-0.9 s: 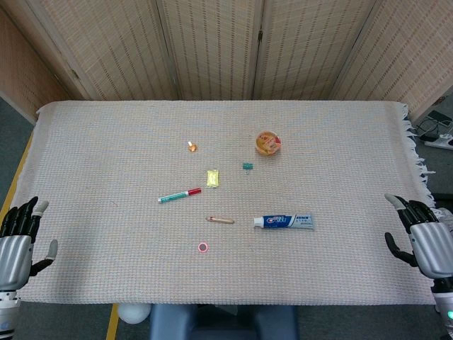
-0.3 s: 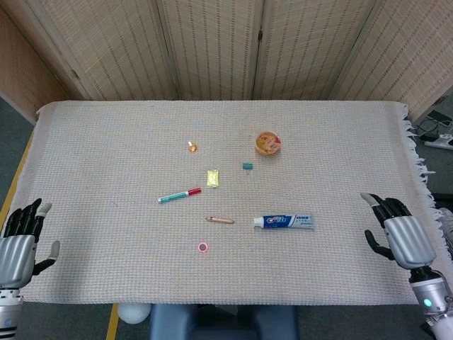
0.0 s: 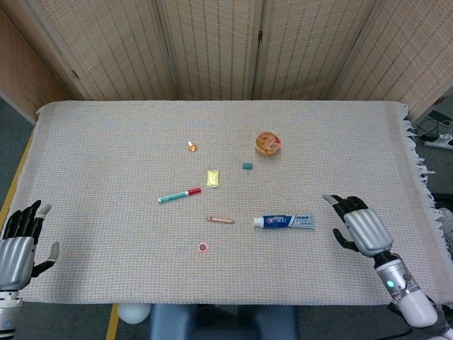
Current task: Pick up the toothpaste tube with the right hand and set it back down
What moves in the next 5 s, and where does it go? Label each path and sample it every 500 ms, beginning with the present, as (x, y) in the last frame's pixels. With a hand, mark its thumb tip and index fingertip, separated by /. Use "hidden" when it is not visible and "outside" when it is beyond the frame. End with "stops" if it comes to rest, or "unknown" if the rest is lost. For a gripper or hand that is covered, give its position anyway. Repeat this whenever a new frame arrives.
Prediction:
blue toothpaste tube: (284, 222) (284, 222) (284, 222) (282, 223) (273, 223) (244, 224) (208, 225) (184, 224) (177, 223) stops
left robot hand: (57, 244)/(50, 205) (52, 246)/(45, 208) (54, 248)/(47, 210) (53, 248)/(46, 210) (62, 241)/(57, 203) (90, 231)/(87, 191) (120, 227)/(117, 185) (141, 228)/(140, 186) (147, 226)/(146, 185) (144, 224)/(142, 184) (143, 223)/(141, 183)
right robot hand: (335, 229)/(323, 196) (297, 230)/(282, 203) (290, 230)/(277, 210) (285, 229)/(275, 213) (275, 228)/(266, 215) (247, 229)/(236, 215) (211, 230)/(200, 215) (187, 229)/(178, 214) (179, 229)/(171, 213) stops

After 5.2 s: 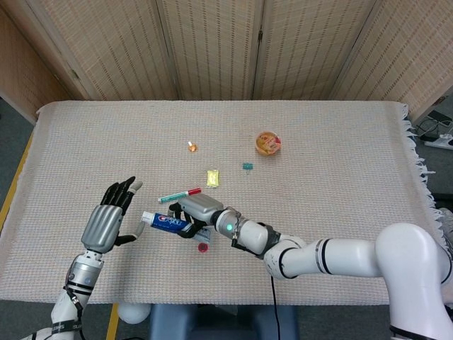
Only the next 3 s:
blue toothpaste tube: (176, 226) (178, 230) (182, 232) (200, 227) (238, 219) (267, 213) (278, 212)
left robot hand: (143, 222)/(141, 182) (140, 219)/(142, 182) (134, 214)/(139, 182) (125, 217)/(128, 182) (113, 222)/(110, 183) (105, 223)/(101, 185) (101, 223)/(97, 186)
right robot hand: (178, 233)/(171, 215) (179, 237)/(171, 219) (182, 238)/(174, 220) (201, 232)/(191, 216) (238, 224)/(228, 210) (268, 218)/(257, 204) (278, 217)/(267, 204)

